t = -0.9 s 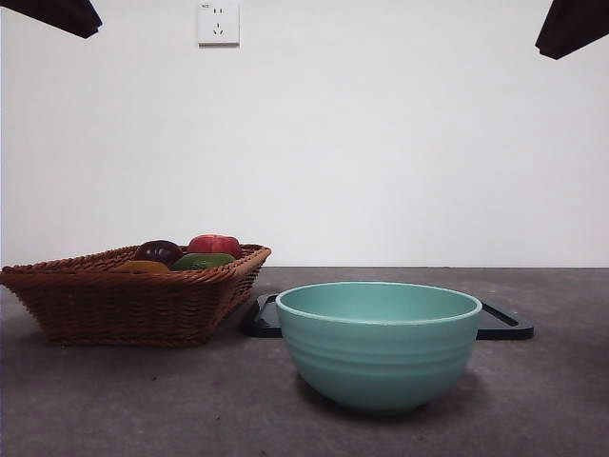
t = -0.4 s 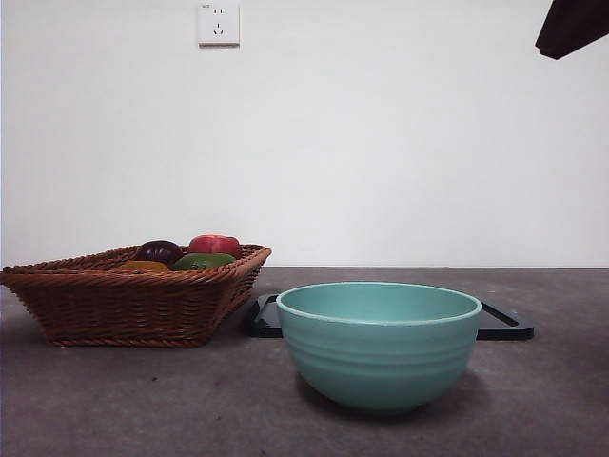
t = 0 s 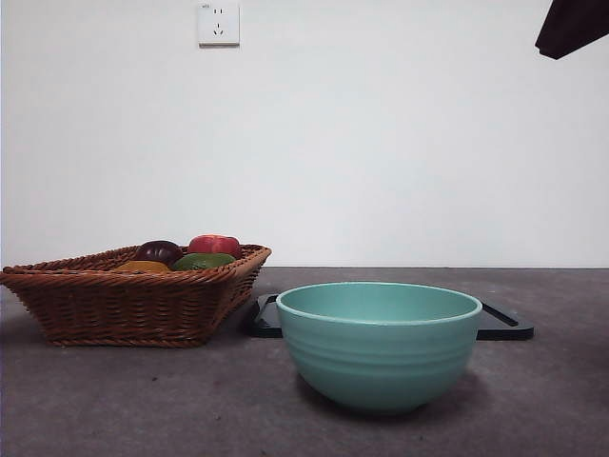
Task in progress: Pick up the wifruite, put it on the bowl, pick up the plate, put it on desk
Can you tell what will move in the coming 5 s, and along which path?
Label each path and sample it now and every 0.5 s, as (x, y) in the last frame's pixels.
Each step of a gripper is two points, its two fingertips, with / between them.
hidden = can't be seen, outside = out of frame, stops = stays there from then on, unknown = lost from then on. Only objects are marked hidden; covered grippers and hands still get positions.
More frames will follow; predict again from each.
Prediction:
right gripper: (547, 55)/(540, 47) (547, 55)/(540, 47) (547, 55)/(540, 47) (547, 55)/(540, 47) (547, 55)/(540, 47) (547, 55)/(540, 47) (545, 53)/(537, 45) (575, 27)/(569, 20) outside outside outside

